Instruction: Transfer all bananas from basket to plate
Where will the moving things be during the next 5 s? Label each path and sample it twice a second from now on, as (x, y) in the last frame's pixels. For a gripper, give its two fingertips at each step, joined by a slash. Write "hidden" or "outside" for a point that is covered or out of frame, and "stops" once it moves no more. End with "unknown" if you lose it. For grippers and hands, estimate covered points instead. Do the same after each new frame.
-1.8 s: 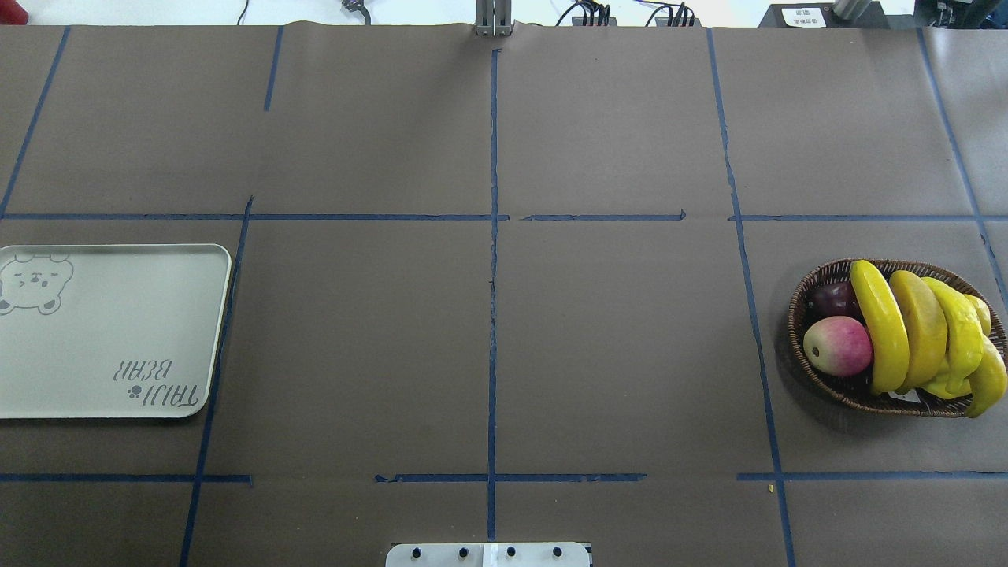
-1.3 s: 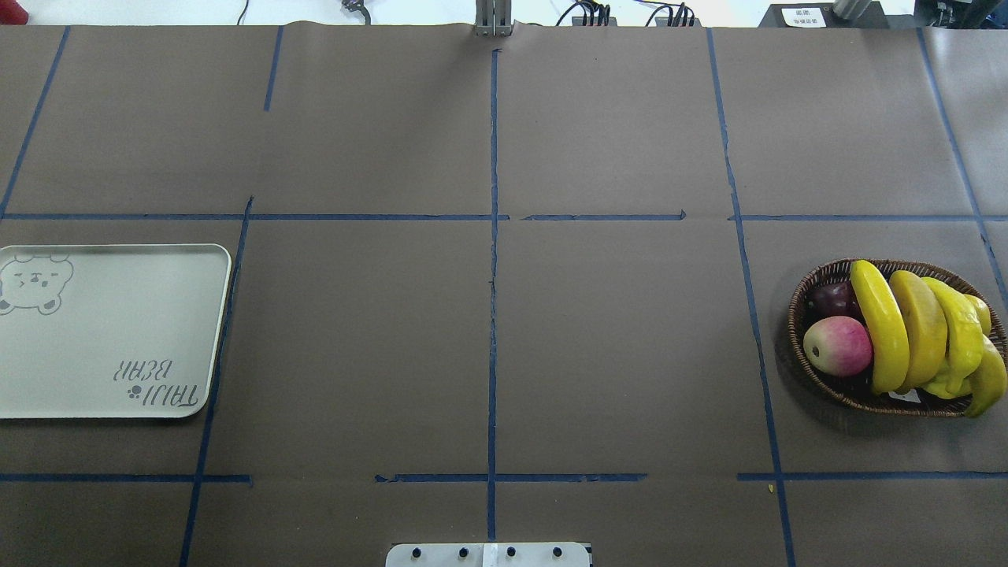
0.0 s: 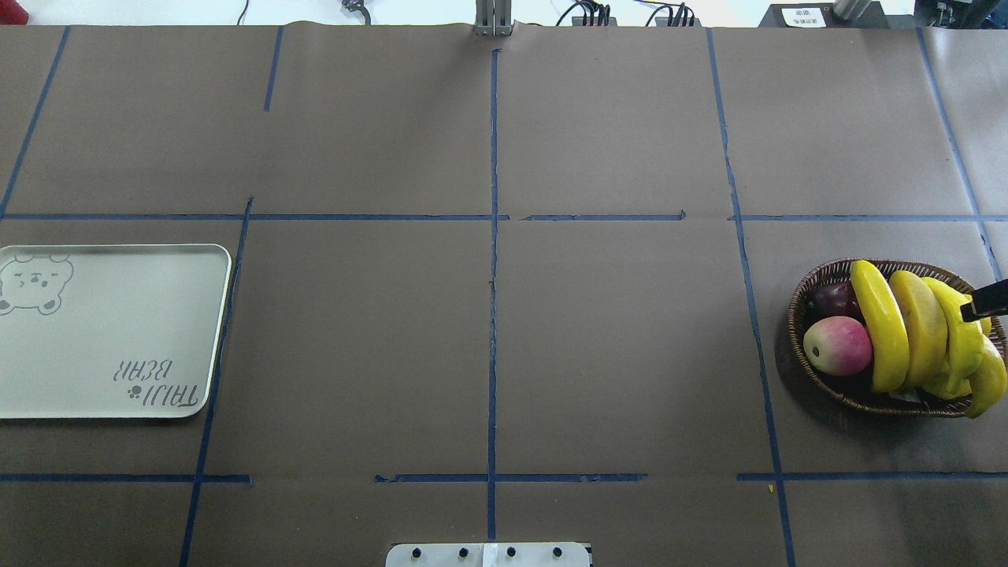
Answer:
bright yellow banana: (958, 331) (959, 331) (961, 331) (965, 331) (971, 331) (978, 327) (983, 309) (917, 285) (839, 265) (677, 265) (566, 278)
robot's left gripper: outside outside outside outside outside outside outside outside outside outside (126, 240)/(181, 213)
robot's right gripper: (963, 315)/outside (948, 325)/(1004, 326) (947, 329)/(998, 330) (950, 332)/(994, 333) (959, 337)/(985, 337) (960, 337)/(985, 337) (981, 321)/(1006, 321) (948, 294)/(971, 293) (835, 274)/(854, 271) (659, 268)/(681, 269) (554, 281)/(579, 284)

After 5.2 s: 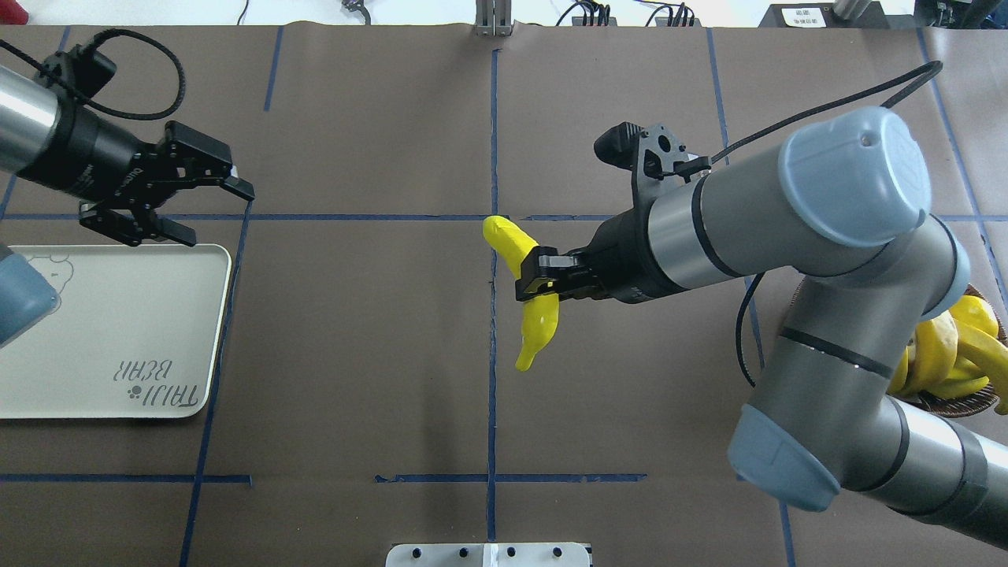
bright yellow banana: (529, 285) (461, 289) (432, 291) (420, 300) (414, 307) (411, 312) (407, 311) (371, 305) (239, 305) (109, 317) (51, 320)
robot's left gripper: (197, 238)/(251, 198) (333, 248)/(384, 189) (371, 274)/(421, 215) (385, 290)/(432, 236) (401, 281)/(430, 246) (405, 277)/(429, 249) (408, 274)/(425, 254) (380, 273)/(397, 253) (248, 274)/(265, 258) (108, 283)/(127, 270) (37, 281)/(54, 269)
robot's right gripper: (518, 291)/(543, 294) (448, 302)/(474, 303) (417, 303)/(443, 305) (407, 300)/(433, 305) (401, 303)/(426, 309) (397, 311)/(423, 317) (389, 308)/(434, 319) (410, 299)/(475, 317) (510, 268)/(572, 285) (605, 254)/(668, 260) (628, 260)/(692, 263)

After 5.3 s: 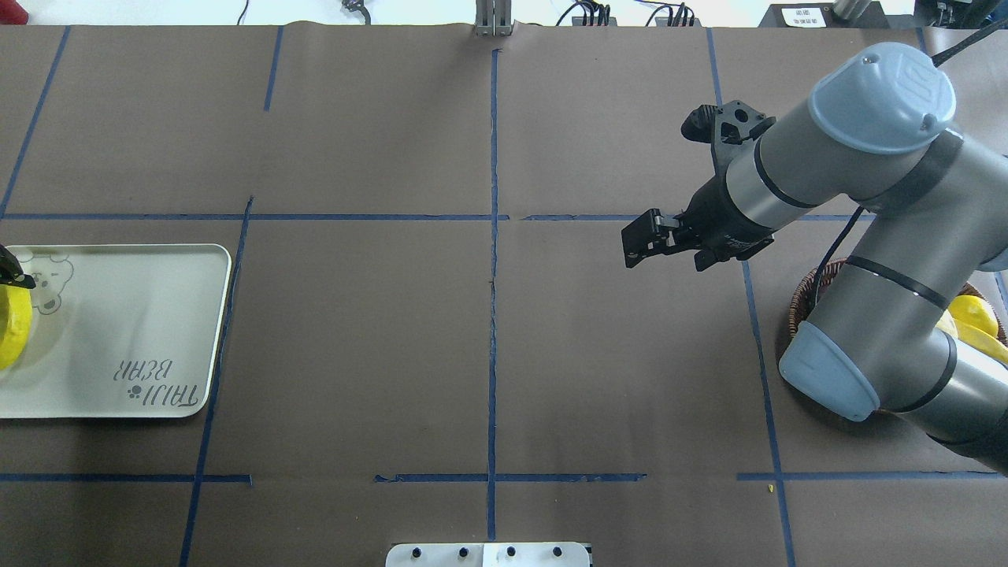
smooth yellow banana: hidden hidden (885, 326) (885, 326) (885, 326) (887, 327) (889, 328) (889, 329) (887, 327) (862, 316) (782, 295)
robot's left gripper: (11, 294)/(29, 283) outside/(18, 250) outside/(22, 221) outside/(24, 219) outside/(24, 219) outside/(23, 220) outside/(24, 221) outside/(22, 221) outside/(22, 221) outside/(26, 221) (46, 252)/(84, 220)
robot's right gripper: (628, 261)/(692, 264) (647, 263)/(710, 265) (771, 307)/(834, 297) (845, 325)/(908, 312) (858, 335)/(906, 324) (866, 344)/(915, 333) (876, 352)/(922, 341) (874, 360)/(912, 351) (876, 359)/(905, 351) (867, 351)/(896, 344) (775, 321)/(802, 315)

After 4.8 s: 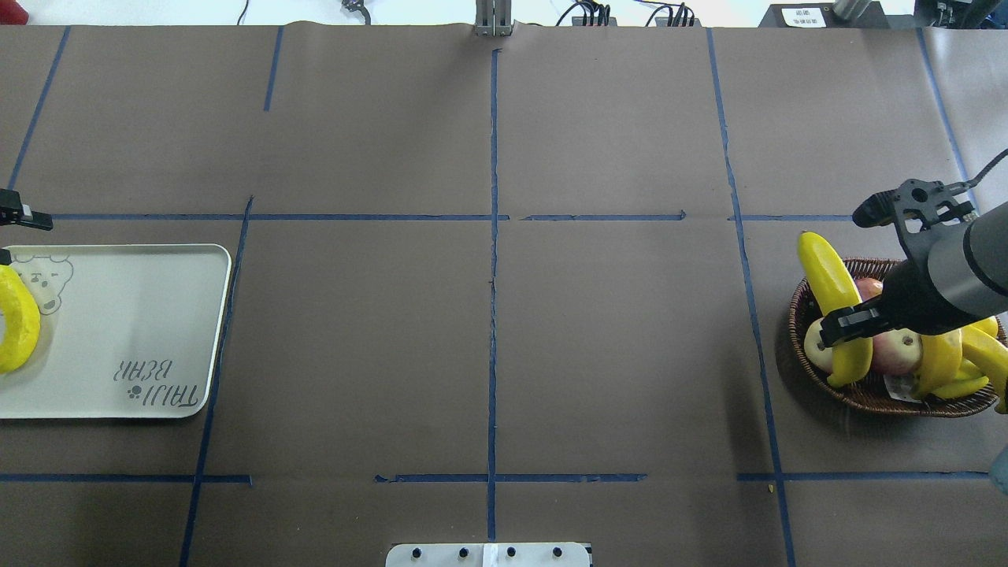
smooth yellow banana: (839, 307) (712, 281) (605, 277) (504, 280) (468, 296) (460, 306) (459, 310) (459, 311) (460, 313) (403, 315) (323, 315)
robot's left gripper: (8, 256)/(48, 224) (112, 240)/(148, 207) (275, 236)/(312, 201) (391, 236)/(429, 197) (441, 263)/(480, 221) (446, 283)/(485, 243) (454, 302)/(494, 264) (467, 295)/(493, 270) (470, 285)/(485, 271) (445, 290)/(460, 276) (333, 284)/(346, 270)
robot's right gripper: (827, 340)/(855, 333) (694, 307)/(722, 303) (580, 302)/(605, 300) (480, 305)/(504, 307) (443, 323)/(467, 326) (437, 333)/(461, 335) (436, 334)/(461, 336) (436, 334)/(461, 336) (430, 332)/(465, 337) (430, 325)/(488, 335) (502, 306)/(557, 319)

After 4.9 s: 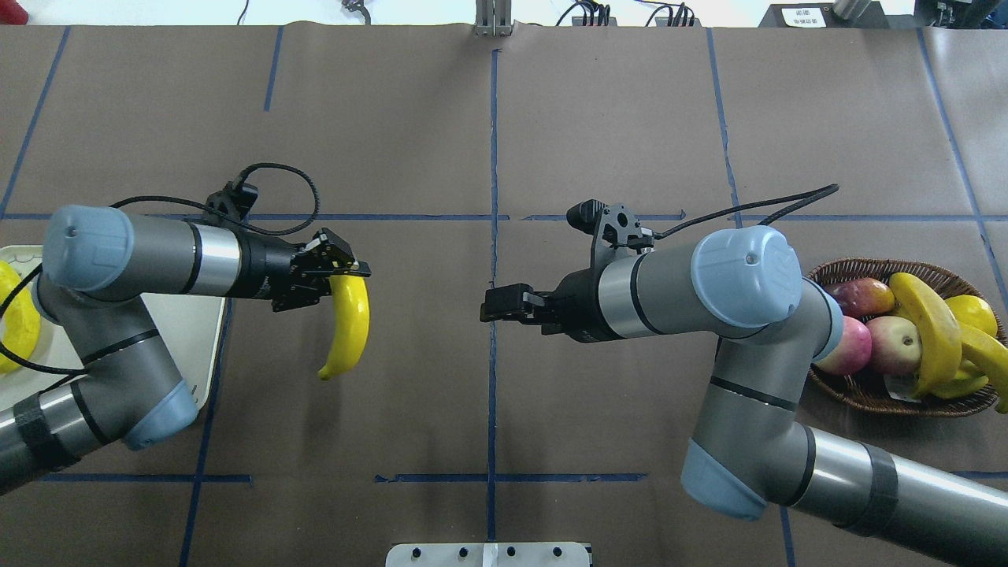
smooth yellow banana: (348, 317) (200, 308) (92, 313) (44, 321) stops
robot's left gripper: (357, 287)/(370, 273) (201, 278)/(213, 263) (84, 284)/(99, 271) (29, 290)/(54, 273) outside/(36, 239) (57, 264)/(109, 227) (154, 301)/(208, 272) (171, 306)/(225, 279) stops
robot's right gripper: (484, 312)/(540, 325) (560, 278)/(616, 293) (568, 274)/(624, 290) (567, 276)/(624, 291) (569, 275)/(625, 290) (635, 287)/(690, 294) (784, 311)/(838, 303) (878, 325)/(934, 308) (916, 324)/(982, 305) (923, 336)/(991, 327) (909, 355)/(973, 349)

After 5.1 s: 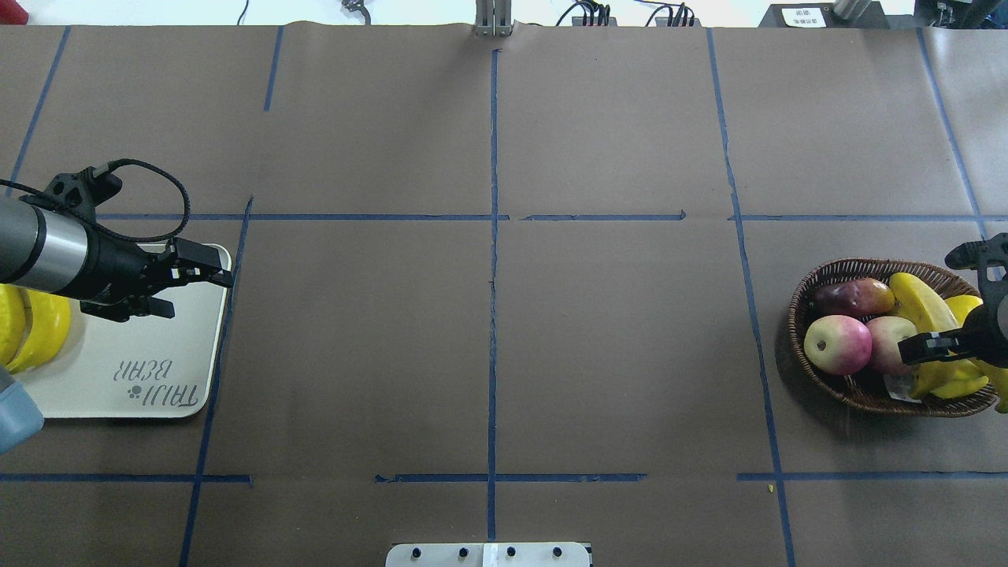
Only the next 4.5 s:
golden yellow banana: (932, 331) (934, 329) (935, 327) (934, 323) (933, 305) (872, 280) (749, 254) (655, 260) (569, 273) (484, 287)
robot's left gripper: (175, 309)/(229, 282) (174, 310)/(228, 283) (174, 310)/(228, 283) (173, 311)/(227, 283) (172, 311)/(226, 283) (176, 310)/(230, 283) (203, 304)/(256, 276) (287, 303)/(337, 264) (367, 286)/(412, 233) (409, 281)/(450, 222)
robot's right gripper: (907, 357)/(972, 351) (908, 366)/(963, 360) (918, 365)/(963, 360) (923, 363)/(953, 360) (928, 348)/(958, 344) (884, 321)/(913, 317) (744, 292)/(769, 288) (594, 292)/(619, 289) (503, 309)/(530, 306) (472, 328)/(500, 324)

